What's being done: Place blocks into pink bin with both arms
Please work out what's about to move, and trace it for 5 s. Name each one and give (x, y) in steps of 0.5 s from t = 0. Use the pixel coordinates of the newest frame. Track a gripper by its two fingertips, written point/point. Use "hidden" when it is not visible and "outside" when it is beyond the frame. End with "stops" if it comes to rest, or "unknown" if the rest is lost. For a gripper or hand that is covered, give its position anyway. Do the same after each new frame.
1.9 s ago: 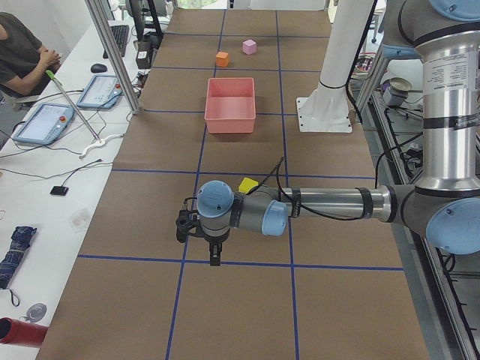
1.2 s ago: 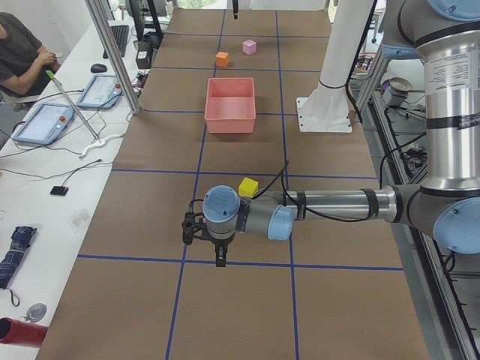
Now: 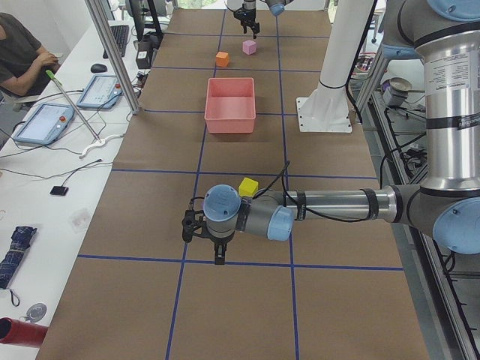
pink block: (249, 47) (249, 47) (249, 47) (250, 48) (246, 47) (237, 47) (232, 55) (234, 69) (235, 84) (235, 101) (235, 103)
yellow block: (248, 189) (248, 189) (248, 189) (248, 189) hidden hidden (248, 189) (248, 189) (248, 189) (248, 189) (248, 177)
robot's left gripper: (220, 257)/(222, 231) (220, 257)/(222, 231) (220, 257)/(222, 230) (219, 257)/(222, 230) (214, 234)/(216, 209) (221, 199)/(224, 178) (229, 192)/(235, 172) (231, 195)/(237, 177) (235, 193)/(242, 176) (242, 194)/(249, 178) (244, 195)/(251, 180)
robot's right gripper: (253, 35)/(244, 30) (253, 39)/(244, 34) (251, 43)/(242, 38) (253, 45)/(246, 42) (251, 46)/(246, 44) (237, 43)/(234, 40) (232, 59)/(232, 56) (233, 77)/(234, 73) (236, 84)/(236, 80) stops

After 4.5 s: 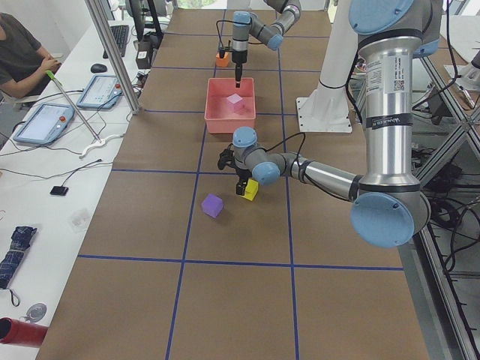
yellow block: (248, 189) (248, 176) (248, 164) (243, 142) (233, 114) (223, 87) (224, 95) (225, 100) (226, 104) (227, 110) (228, 115)
robot's left gripper: (242, 194)/(249, 178) (244, 195)/(251, 180) (249, 183)/(252, 173) (241, 137)/(242, 127) (230, 98)/(229, 89) (223, 93)/(222, 85) (225, 100)/(223, 93) (226, 105)/(224, 98) (229, 109)/(227, 102) stops
robot's right gripper: (237, 86)/(237, 79) (235, 85)/(236, 79) (222, 65)/(225, 60) (214, 44)/(217, 39) (213, 41)/(217, 35) (216, 45)/(221, 38) (221, 53)/(226, 45) (221, 53)/(226, 45) (222, 53)/(226, 46) (221, 56)/(225, 48) (219, 60)/(223, 53)

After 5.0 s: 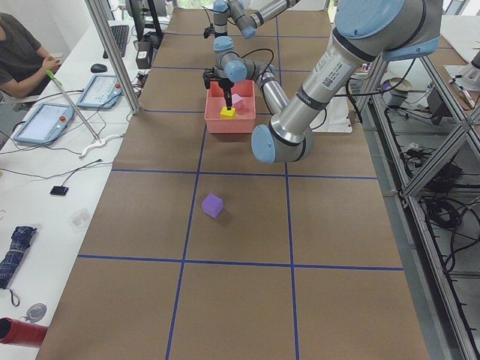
orange block: hidden hidden (217, 52) (220, 62) (225, 78) (229, 81) (225, 86) (221, 90) (217, 94) stops
robot's left gripper: (229, 110)/(227, 101) (231, 123)/(232, 112) (218, 161)/(224, 148) (198, 196)/(206, 180) (188, 200)/(196, 184) (189, 202)/(197, 186) (192, 201)/(202, 185) (199, 205)/(209, 190) (205, 207)/(215, 192) (207, 211)/(216, 196) (210, 211)/(218, 198)
robot's right gripper: (219, 59)/(223, 53) (218, 56)/(220, 52) (212, 47)/(216, 44) (218, 67)/(222, 63) (221, 80)/(225, 75) (224, 83)/(228, 78) (223, 82)/(228, 74) (220, 68)/(224, 61) (216, 53)/(220, 47) (215, 48)/(219, 42) (216, 40)/(219, 34)

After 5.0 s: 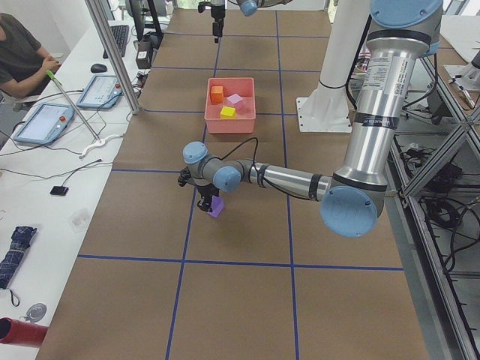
purple block: (214, 205) (216, 176) (227, 153) (239, 130) (246, 117) stops
robot's left gripper: (210, 211)/(218, 198) (215, 184)/(219, 173) (226, 127)/(227, 116) (243, 112)/(243, 102) (242, 117)/(242, 102) (232, 150)/(235, 133) (212, 215)/(220, 193) (210, 250)/(219, 226) (213, 253)/(217, 228) stops
robot's right gripper: (215, 41)/(219, 35) (219, 31)/(222, 25) (223, 26)/(224, 20) (223, 26)/(224, 20) (224, 25)/(225, 19) (228, 17)/(230, 11) (239, 7)/(240, 1) stops

